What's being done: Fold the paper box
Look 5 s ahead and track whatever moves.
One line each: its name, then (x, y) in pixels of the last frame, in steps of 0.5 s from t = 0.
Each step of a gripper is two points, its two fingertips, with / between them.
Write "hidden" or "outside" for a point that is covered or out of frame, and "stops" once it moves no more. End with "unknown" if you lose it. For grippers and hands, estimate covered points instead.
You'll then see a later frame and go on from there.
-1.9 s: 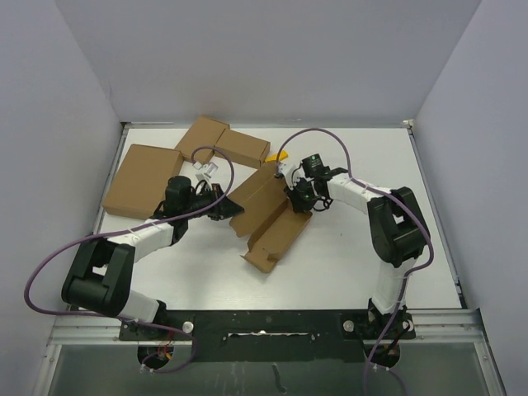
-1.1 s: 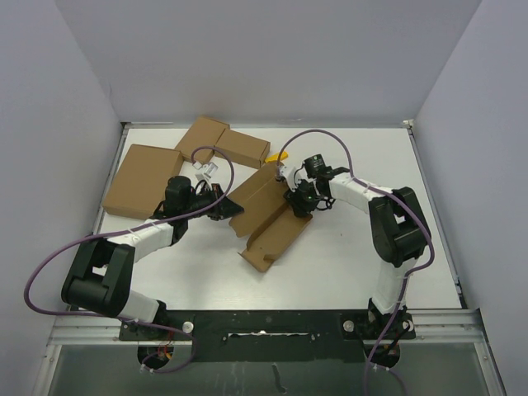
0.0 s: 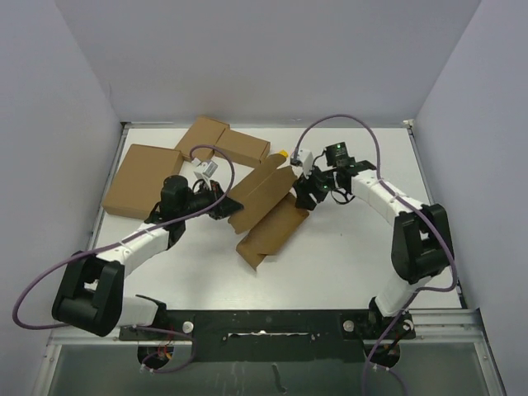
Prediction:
foldable brown paper box: (267, 210) (269, 211) (264, 206) (268, 211) (271, 217) (272, 221) (274, 224) (274, 225) (275, 223) (280, 217) (281, 215)
robot's left gripper: (242, 205)/(243, 206) (244, 207)/(245, 208) (239, 202)/(240, 203) (246, 200)/(246, 201) (246, 202)/(246, 203) (250, 208)/(251, 209) (252, 210)/(252, 212) (252, 211)/(252, 212) (248, 207)/(249, 211) (230, 196)/(236, 204) (227, 224)/(229, 224)
robot's right gripper: (297, 206)/(305, 193) (306, 204)/(311, 191) (315, 196)/(321, 184) (317, 196)/(325, 175) (315, 193)/(320, 169) (303, 208)/(305, 189) (300, 204)/(300, 197) (299, 205)/(299, 204) (300, 205)/(300, 203) (307, 200)/(306, 199) (307, 199)/(307, 198)

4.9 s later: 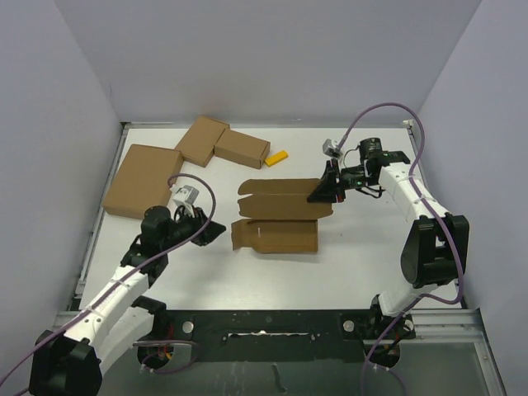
robot's left gripper: (223, 225)/(225, 226) (237, 220)/(238, 221) (243, 214)/(244, 214) (245, 220)/(247, 221) (257, 222)/(258, 222) (262, 221)/(263, 221) (265, 216)/(266, 217) (262, 219)/(263, 220) (245, 239)/(247, 240) (245, 244)/(246, 245) (256, 235)/(257, 236)

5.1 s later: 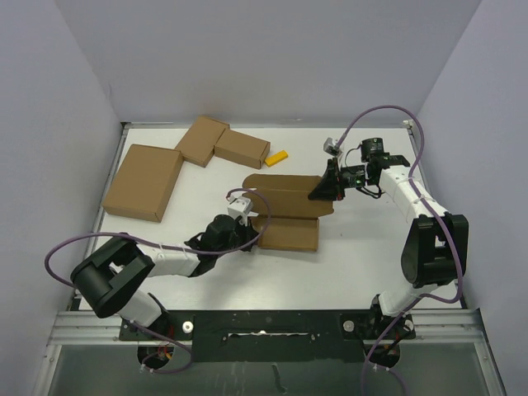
robot's left gripper: (258, 234)/(259, 234) (255, 234)/(256, 234) (236, 225)/(242, 227) (214, 226)/(228, 227) (213, 228)/(228, 227) (215, 230)/(229, 228) (229, 228)/(240, 227) (233, 231)/(238, 231) (237, 230)/(238, 231) (247, 228)/(248, 228) (252, 226)/(254, 226)

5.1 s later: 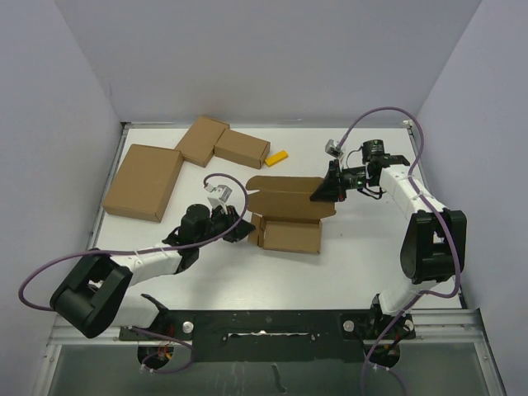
robot's left gripper: (252, 226)/(255, 226) (243, 228)/(252, 229) (218, 216)/(223, 216) (217, 236)/(220, 236) (237, 234)/(239, 233) (246, 230)/(249, 230) (251, 231)/(255, 232) (254, 237)/(260, 237) stops

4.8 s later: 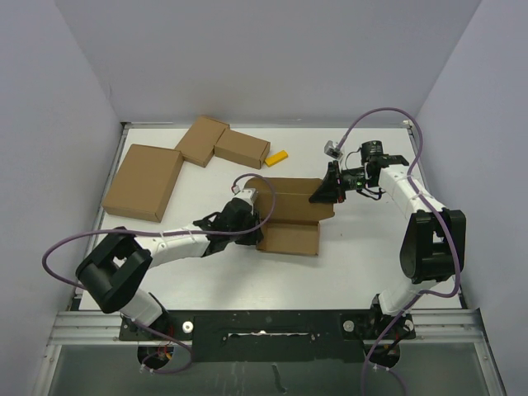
foldable brown paper box: (289, 215) (287, 214) (285, 213) (285, 213) (284, 212) (284, 211) (285, 212) (287, 210) (309, 204) (327, 203) (327, 204)
robot's left gripper: (254, 235)/(262, 236) (254, 232)/(256, 232) (253, 229)/(255, 229) (251, 230)/(256, 231) (252, 229)/(254, 229) (250, 228)/(253, 228) (247, 228)/(256, 230) (245, 228)/(259, 231) (235, 224)/(250, 228) (236, 218)/(250, 221) (250, 201)/(263, 206)
robot's right gripper: (309, 199)/(309, 198) (309, 199)/(309, 198) (308, 199)/(308, 198) (308, 199)/(308, 198) (307, 199)/(307, 198) (307, 199)/(307, 198) (307, 199)/(307, 198) (309, 198)/(310, 197) (336, 190)/(336, 189) (349, 193)/(350, 192) (349, 196)/(356, 190)

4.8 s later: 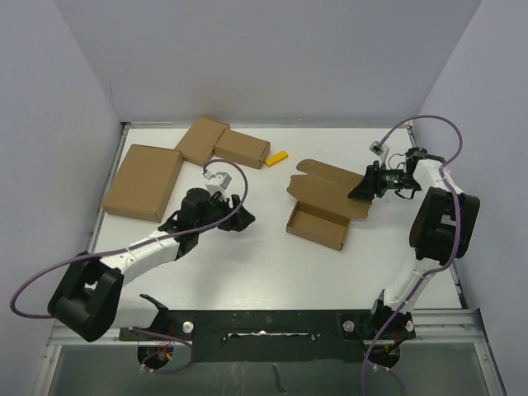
small yellow block: (276, 158) (276, 158) (276, 158) (276, 158) (275, 159) (275, 160) (275, 160) (279, 163) (289, 167) (300, 172) (307, 184)
robot's left gripper: (241, 214)/(254, 217) (265, 165)/(277, 172) (277, 149)/(288, 155) (274, 151)/(284, 158) (275, 154)/(285, 162) (271, 153)/(282, 162) (272, 156)/(280, 162) (275, 161)/(280, 164) (276, 159)/(281, 163) (290, 164)/(295, 166) (311, 183)/(316, 185)
robot's right gripper: (349, 196)/(353, 192) (354, 193)/(364, 185) (360, 189)/(373, 180) (361, 189)/(373, 180) (361, 188)/(373, 179) (360, 188)/(372, 180) (360, 188)/(371, 180) (358, 188)/(366, 182) (348, 198)/(349, 197) (339, 213)/(340, 211) (333, 224)/(333, 222)

